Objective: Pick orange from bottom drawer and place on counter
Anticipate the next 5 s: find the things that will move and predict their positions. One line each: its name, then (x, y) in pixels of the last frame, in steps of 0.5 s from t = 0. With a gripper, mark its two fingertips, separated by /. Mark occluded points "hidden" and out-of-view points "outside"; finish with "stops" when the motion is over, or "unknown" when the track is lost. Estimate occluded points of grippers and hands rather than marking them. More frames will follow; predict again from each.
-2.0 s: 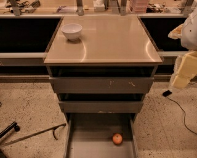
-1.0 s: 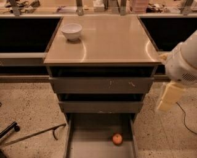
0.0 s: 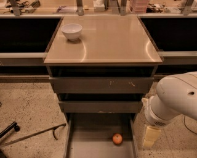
robot gripper: (147, 147)/(142, 99) (145, 147)/(140, 101) (139, 148)/(135, 106) (135, 148)/(133, 110) (135, 148)/(135, 115) (133, 148)/(133, 115) (130, 148)/(131, 117) (127, 150)/(129, 122) (127, 152)/(129, 124) (126, 151)/(127, 126) (123, 148)/(123, 125)

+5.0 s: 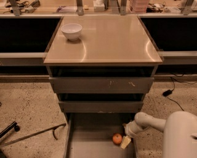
robot gripper: (123, 148)/(123, 125) (120, 147)/(121, 125) (119, 147)/(121, 126) (118, 149)/(120, 128) (116, 152)/(119, 130) (114, 150)/(115, 129) (115, 151)/(118, 128) (115, 150)/(117, 129) (114, 148)/(115, 132) (114, 147)/(114, 134) (115, 144)/(116, 133)

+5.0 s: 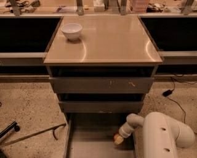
orange: (119, 138) (124, 131) (129, 127) (128, 127) (128, 127) (131, 116) (134, 105) (140, 102) (140, 100) (137, 80) (134, 58)
robot gripper: (115, 144)/(116, 133) (120, 137)/(121, 126) (125, 132)/(125, 121) (125, 133)/(124, 122) (125, 134)/(124, 122) (128, 123)/(126, 111) (133, 112)/(128, 99) (138, 110)/(132, 96) (138, 108)/(132, 93) (134, 89)/(129, 73) (131, 67)/(126, 50)

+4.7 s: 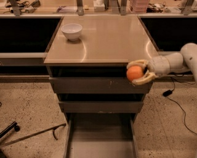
orange: (135, 74) (133, 50) (127, 35) (117, 28) (112, 30) (111, 33) (111, 38) (109, 43) (108, 44) (108, 44) (110, 44)
robot gripper: (133, 82)/(127, 66) (130, 59)/(125, 41) (123, 44)/(119, 25) (113, 37)/(109, 17) (107, 38)/(105, 21) (106, 40)/(105, 25) (105, 45)/(105, 31) (104, 50)/(104, 37) (103, 50)/(103, 37) (103, 50)/(103, 37) (106, 54)/(105, 34)

